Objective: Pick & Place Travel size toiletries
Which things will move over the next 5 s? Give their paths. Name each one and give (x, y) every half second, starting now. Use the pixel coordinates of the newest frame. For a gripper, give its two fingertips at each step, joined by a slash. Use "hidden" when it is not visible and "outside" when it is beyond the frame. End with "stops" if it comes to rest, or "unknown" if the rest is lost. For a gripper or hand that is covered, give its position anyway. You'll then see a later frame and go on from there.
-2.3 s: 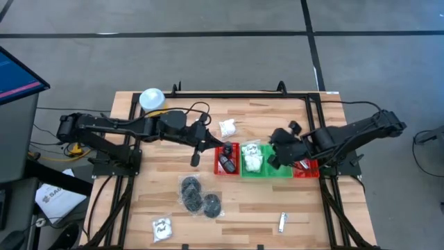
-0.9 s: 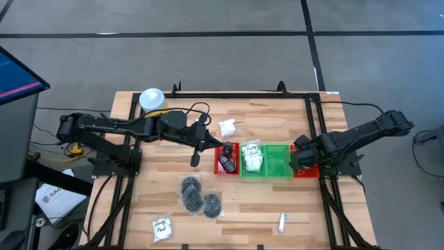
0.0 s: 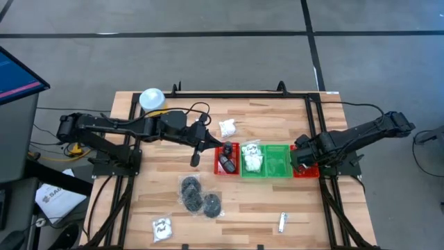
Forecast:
robot's right gripper: (304, 158)/(306, 157) (304, 158)/(306, 156) (303, 158)/(306, 156) (290, 169)/(291, 167) (288, 193)/(288, 189) (281, 209)/(280, 205) (281, 220)/(280, 216) (291, 236)/(285, 228) (289, 237)/(281, 227) (286, 234)/(279, 226) (283, 227)/(277, 219)

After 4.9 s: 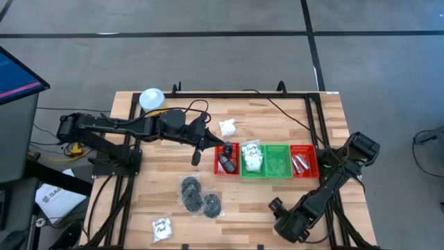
robot's right gripper: (283, 228)/(277, 220) (282, 223)/(277, 217) (280, 220)/(279, 219) (282, 219)/(281, 217) (289, 211)/(288, 209) (298, 189)/(297, 187) (307, 169)/(307, 167) (304, 162)/(304, 160) (301, 155)/(302, 154) stops

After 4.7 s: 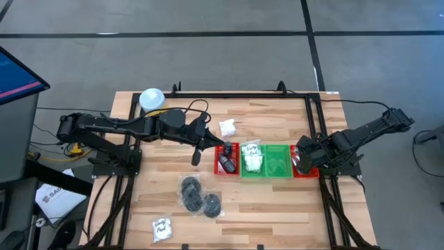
robot's left gripper: (224, 143)/(224, 143) (224, 143)/(224, 144) (224, 143)/(224, 144) (224, 140)/(224, 140) (217, 119)/(217, 119) (212, 108)/(212, 108) (210, 108)/(210, 108) (209, 112)/(209, 112) (208, 114)/(210, 120) (205, 119)/(206, 126) (201, 117)/(202, 124)
robot's right gripper: (299, 156)/(301, 153) (299, 156)/(301, 153) (298, 157)/(300, 153) (288, 160)/(290, 156) (273, 155)/(274, 150) (273, 153)/(274, 148) (273, 153)/(274, 148) (272, 154)/(273, 150) stops

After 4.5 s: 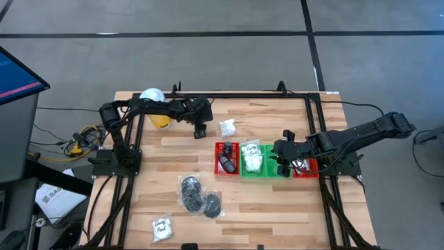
silver nail clipper: hidden hidden hidden (200, 124) (200, 124) (201, 123) (204, 118) (215, 123) (228, 140) (237, 152) (243, 160)
robot's left gripper: (205, 119)/(206, 126) (201, 117)/(202, 124) (200, 118)/(200, 125) (201, 121)/(201, 128) (199, 123)/(199, 129) (199, 126)/(199, 127) (203, 123)/(203, 124) (213, 123)/(213, 124) (228, 140)/(228, 141) (234, 149)/(234, 151) (246, 160)/(246, 162)
robot's right gripper: (269, 156)/(270, 152) (269, 156)/(270, 152) (269, 156)/(270, 152) (269, 156)/(270, 152) (269, 156)/(270, 152) (269, 156)/(270, 152) (269, 156)/(269, 152) (266, 156)/(266, 151) (260, 155)/(260, 150) (254, 159)/(255, 154) (248, 169)/(248, 164)

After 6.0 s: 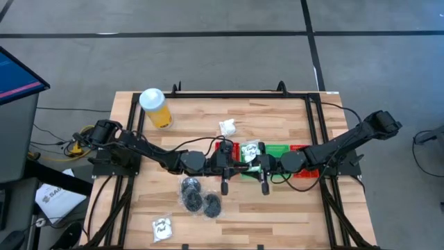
silver nail clipper: (250, 166) (255, 166) (260, 166) (266, 166) (287, 163) (296, 161) stops
robot's left gripper: (249, 165)/(249, 167) (249, 165)/(249, 167) (248, 163)/(249, 169) (248, 164)/(248, 170) (247, 166)/(248, 172) (247, 166)/(248, 172) (247, 166)/(248, 172) (247, 166)/(248, 172) (247, 166)/(248, 172) (247, 166)/(248, 173) (243, 179)/(243, 185)
robot's right gripper: (240, 172)/(240, 167) (240, 171)/(240, 169) (245, 171)/(245, 168) (264, 167)/(264, 165) (285, 164)/(285, 162) (300, 164)/(301, 162) (306, 164)/(307, 162) (308, 171)/(308, 169) stops

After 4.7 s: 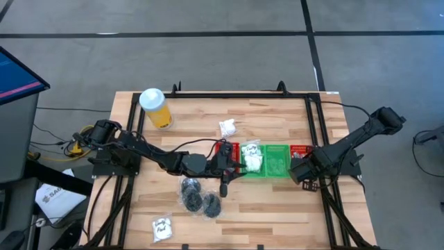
black round item in clear bag: (193, 201) (193, 201) (193, 201) (193, 201) (193, 201) (193, 201) (193, 201) (192, 202) (194, 208) (196, 210) (197, 214)
black round item in clear bag: (212, 206) (212, 206) (212, 206) (212, 206) (212, 206) (212, 206) (212, 206) (212, 206) (215, 209) (217, 210) (219, 211)
robot's left gripper: (247, 167)/(247, 174) (236, 186)/(236, 192) (220, 185)/(220, 191) (208, 178)/(209, 183) (194, 170)/(198, 177) (192, 169)/(196, 176) (191, 169)/(194, 176) (192, 174)/(195, 180) (192, 182)/(193, 185) (194, 185)/(194, 185) (196, 181)/(196, 181)
robot's right gripper: (307, 173)/(307, 170) (301, 174)/(301, 171) (290, 180)/(290, 177) (286, 182)/(286, 179) (286, 185)/(286, 182) stops

